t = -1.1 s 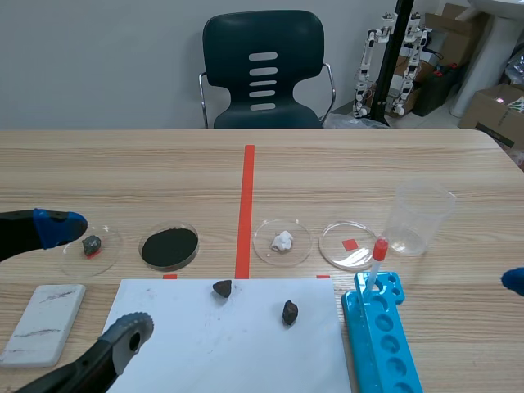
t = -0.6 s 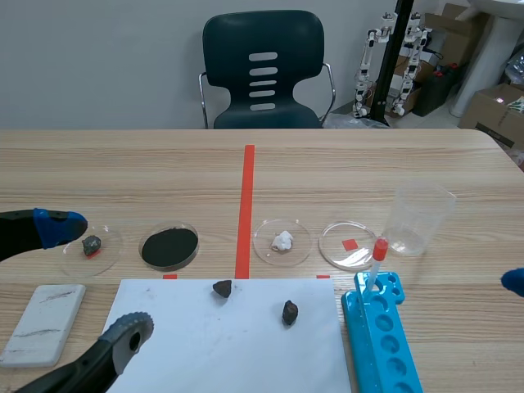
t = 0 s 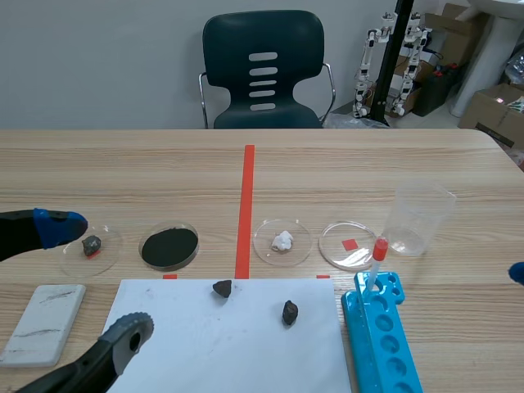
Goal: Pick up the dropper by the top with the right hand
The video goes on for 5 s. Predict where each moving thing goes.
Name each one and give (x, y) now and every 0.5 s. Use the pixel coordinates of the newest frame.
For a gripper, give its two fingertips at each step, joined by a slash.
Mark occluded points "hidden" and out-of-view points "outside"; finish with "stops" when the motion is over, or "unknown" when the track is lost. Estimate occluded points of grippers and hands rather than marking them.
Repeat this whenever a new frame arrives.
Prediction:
robot's right gripper: outside (464, 306)/outside (376, 276)/(446, 228) (335, 277)/(400, 230) (339, 279)/(398, 238) (342, 283)/(398, 243) (342, 283)/(398, 243) (356, 273)/(396, 245) (370, 263)/(383, 254) (375, 260)/(378, 257) (375, 268)/(379, 266)

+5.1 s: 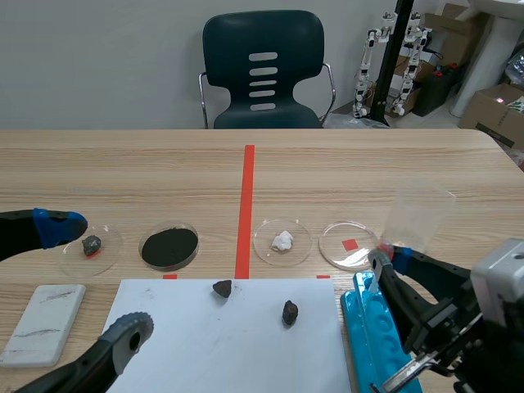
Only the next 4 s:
clear dropper with red top: (377, 274) (403, 250) (419, 263) (441, 273) (462, 284) (484, 295) stops
robot's right gripper: (380, 263)/(383, 261) (417, 225)/(421, 223) (434, 242)/(439, 239) (500, 266)/(505, 263) (497, 274)/(501, 271) (492, 273)/(497, 269) stops

